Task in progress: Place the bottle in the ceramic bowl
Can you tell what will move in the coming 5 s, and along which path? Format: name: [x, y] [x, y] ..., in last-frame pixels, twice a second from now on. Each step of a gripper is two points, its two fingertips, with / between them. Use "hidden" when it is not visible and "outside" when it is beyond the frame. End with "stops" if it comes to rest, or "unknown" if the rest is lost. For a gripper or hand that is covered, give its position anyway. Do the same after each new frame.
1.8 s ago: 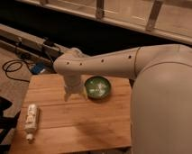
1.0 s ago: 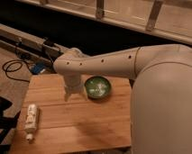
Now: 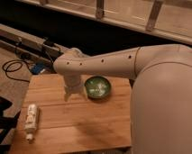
robot's right gripper: [68, 102]/[86, 100] [67, 100]/[86, 99] [52, 98]/[71, 95] [34, 109]/[53, 102] [32, 111]/[51, 104] [41, 119]/[60, 110] [38, 124]/[57, 114] [23, 132]/[42, 119] [16, 136]/[35, 123] [17, 134]/[37, 121] [20, 134]/[39, 122]

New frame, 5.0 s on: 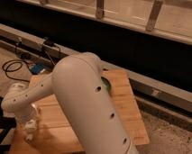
white plastic bottle: [32, 121] [32, 121] [34, 120] [32, 120] [33, 111] [40, 92] [58, 78] [75, 72] [80, 71] [84, 69] [91, 66]
robot's right gripper: [20, 134]/[39, 122] [22, 134]/[40, 123] [28, 132]/[37, 126] [30, 128]/[32, 127] [32, 118]/[34, 117] [40, 98]/[42, 97] [56, 82]/[58, 82] [77, 76]/[79, 76] [83, 76]/[84, 76] [82, 74]/[83, 73] [90, 71]/[91, 70]

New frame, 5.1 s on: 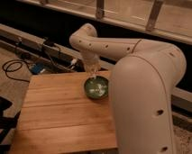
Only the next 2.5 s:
white plastic bottle: [94, 67] [102, 75] [100, 81] [100, 82] [99, 82] [98, 89]
robot's right gripper: [92, 72]/[94, 71] [103, 80]/[104, 80] [100, 85]/[102, 85] [96, 87]/[104, 85] [91, 88]/[109, 84] [91, 88]/[109, 83]

